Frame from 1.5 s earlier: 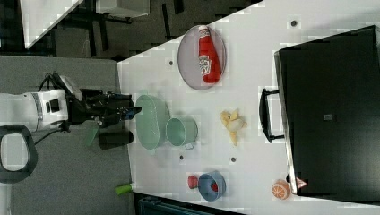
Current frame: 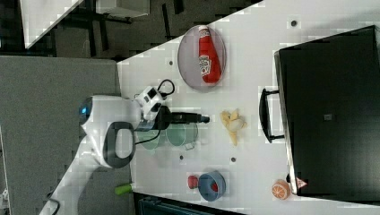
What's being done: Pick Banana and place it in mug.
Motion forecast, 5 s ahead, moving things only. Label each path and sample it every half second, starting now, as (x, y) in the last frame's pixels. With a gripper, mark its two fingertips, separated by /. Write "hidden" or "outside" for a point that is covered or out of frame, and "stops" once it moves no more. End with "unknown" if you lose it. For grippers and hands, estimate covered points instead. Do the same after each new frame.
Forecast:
peeled plush banana: (233, 125) (232, 123) (231, 121) (229, 119) (211, 117) (160, 115) (143, 125) (138, 141) (158, 137) (176, 133) (175, 133)
black robot gripper: (210, 120)/(202, 117) (221, 120)/(214, 117) (233, 121)/(227, 118) (235, 122)/(230, 118) (216, 122)/(211, 119) (166, 119)/(162, 117) (147, 130)/(143, 128) (141, 146)/(137, 144) (160, 145)/(157, 142) (176, 143)/(170, 138) (171, 139)/(157, 131)

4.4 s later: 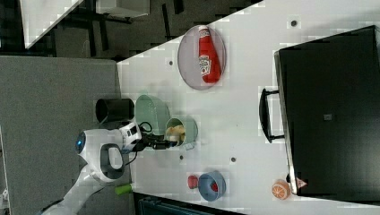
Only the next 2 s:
black robot gripper: (177, 144)/(173, 139) (172, 140)/(160, 132) (146, 135)/(131, 116) (136, 139)/(121, 111) (153, 151)/(137, 124)

